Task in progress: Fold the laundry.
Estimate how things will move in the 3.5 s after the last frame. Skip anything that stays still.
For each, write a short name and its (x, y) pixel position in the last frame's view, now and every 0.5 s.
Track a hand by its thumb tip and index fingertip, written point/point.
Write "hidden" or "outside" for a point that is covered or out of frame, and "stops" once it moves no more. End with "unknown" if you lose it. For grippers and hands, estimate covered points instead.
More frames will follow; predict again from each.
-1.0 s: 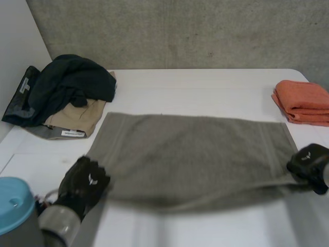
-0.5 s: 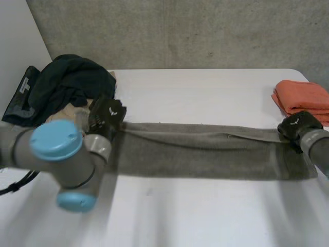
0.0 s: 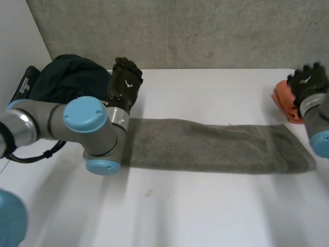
gray towel: (198, 146) (198, 146) (202, 147) (204, 152) (192, 151) (189, 154) (179, 157) (179, 158)
left robot hand: (132, 99)/(141, 79) (117, 119)/(131, 72) (115, 126)/(130, 78) (106, 122)/(120, 69) (114, 124)/(129, 70) (123, 122)/(137, 68) (132, 130)/(141, 76) (153, 173)/(158, 125)
right robot hand: (299, 110)/(289, 78) (311, 169)/(293, 135) (304, 154)/(291, 133) (229, 126)/(211, 104) (191, 151)/(183, 134) (215, 158)/(201, 134) (168, 172)/(149, 137) (195, 173)/(180, 135)

